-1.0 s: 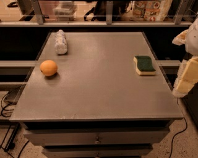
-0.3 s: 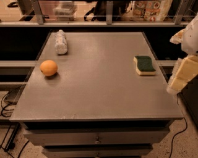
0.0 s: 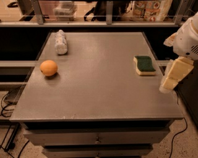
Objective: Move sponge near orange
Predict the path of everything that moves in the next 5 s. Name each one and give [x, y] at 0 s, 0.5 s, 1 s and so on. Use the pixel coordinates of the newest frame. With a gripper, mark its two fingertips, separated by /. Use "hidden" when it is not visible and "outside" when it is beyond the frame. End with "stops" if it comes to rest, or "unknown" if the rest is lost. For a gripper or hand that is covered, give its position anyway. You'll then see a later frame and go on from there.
green and yellow sponge: [144, 65] [144, 65] [144, 65] [144, 65] [144, 65] [145, 64] [146, 62] [144, 61] [141, 62] [138, 50] [135, 39]
robot gripper: [163, 91]/[165, 44] [155, 89]/[160, 46] [152, 88]/[160, 47] [147, 86]/[157, 51] [141, 84]/[154, 55] [137, 83]/[152, 59] [136, 83]/[151, 61] [138, 77]/[148, 62] [144, 75]/[145, 65] [142, 63]/[143, 54] [140, 54]/[140, 45]

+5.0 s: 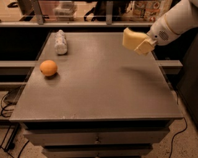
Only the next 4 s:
green and yellow sponge: [135, 39] [128, 42] [110, 44] [92, 47] [85, 48] [76, 51] [71, 55] [66, 58] [66, 58]
orange: [49, 68] [49, 68] [49, 68] [49, 68] [49, 68] [49, 68] [47, 68] [44, 68] [45, 68]
robot gripper: [140, 54]/[140, 45] [132, 56]/[133, 47] [115, 58]/[115, 49] [97, 61]/[98, 52] [90, 62]/[90, 53] [81, 65]/[82, 56] [76, 68]/[76, 60] [71, 71]/[72, 63] [66, 73]/[72, 60]

